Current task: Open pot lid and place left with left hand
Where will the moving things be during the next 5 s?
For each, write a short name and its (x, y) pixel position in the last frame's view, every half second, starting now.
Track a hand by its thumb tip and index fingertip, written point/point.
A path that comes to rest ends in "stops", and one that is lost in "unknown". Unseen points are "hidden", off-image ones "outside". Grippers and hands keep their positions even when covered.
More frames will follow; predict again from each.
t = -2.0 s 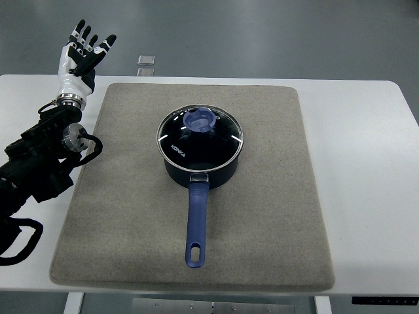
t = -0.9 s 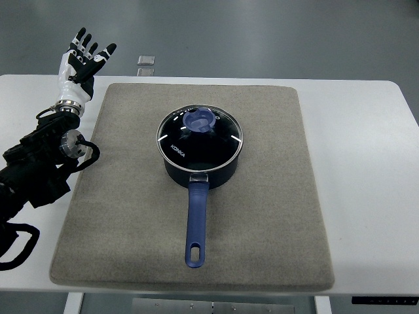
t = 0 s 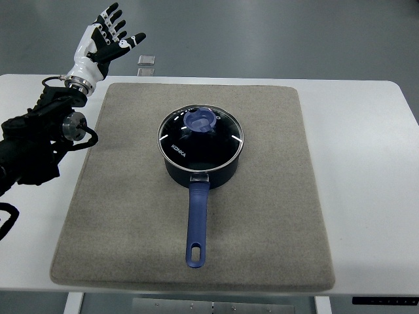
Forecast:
white and black robot hand: (144, 35)/(117, 4) (186, 35)/(168, 0) (200, 94)/(228, 35) (190, 109)/(238, 67) (178, 118)/(240, 88) (170, 116)/(234, 89) (167, 91)/(226, 49) (169, 80)/(221, 35) (166, 79)/(216, 36) (163, 94)/(216, 64) (165, 112)/(223, 92)

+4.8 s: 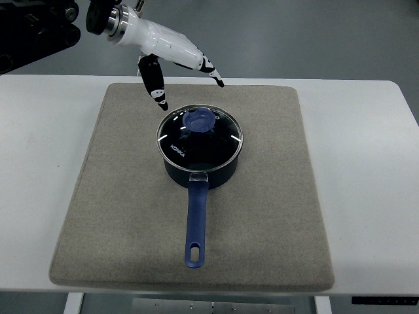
white and black robot hand: (166, 109)/(223, 86) (165, 117)/(223, 99) (164, 124)/(224, 113) (161, 132)/(220, 120) (160, 133)/(217, 123) (161, 132)/(217, 122) (160, 134)/(218, 124) (160, 135)/(217, 125) (165, 138)/(220, 129) (173, 133)/(219, 127) (176, 134)/(215, 128)

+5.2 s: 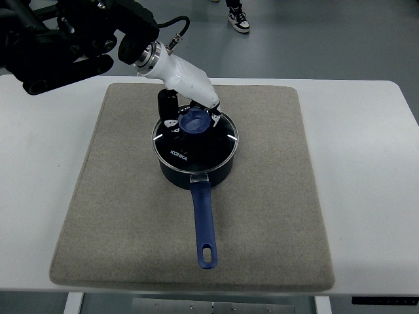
glass lid with blue knob: (195, 139) (196, 137) (193, 129) (195, 119) (165, 90) (130, 84) (114, 105) (103, 124) (122, 130) (123, 132) (125, 133)
white and black robot hand: (177, 134)/(213, 129) (179, 133)/(215, 128) (182, 124)/(214, 120) (183, 113)/(215, 108) (161, 87)/(179, 81) (125, 82)/(142, 74) (109, 103)/(125, 95) (99, 122)/(114, 114) (117, 129)/(132, 121) (118, 131)/(132, 123) (121, 133)/(135, 125)

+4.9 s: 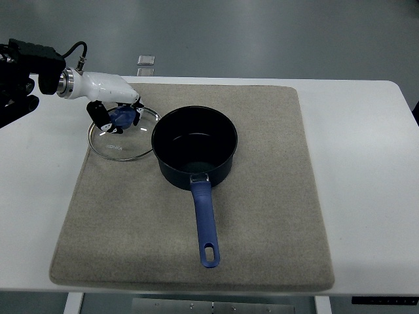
white and black robot hand: (121, 132)/(135, 124) (120, 135)/(134, 127) (123, 136)/(136, 129) (125, 130)/(154, 108) (127, 126)/(166, 93) outside outside (120, 0)/(88, 0) (105, 3)/(80, 0) (113, 10)/(90, 4) (124, 16)/(103, 7)

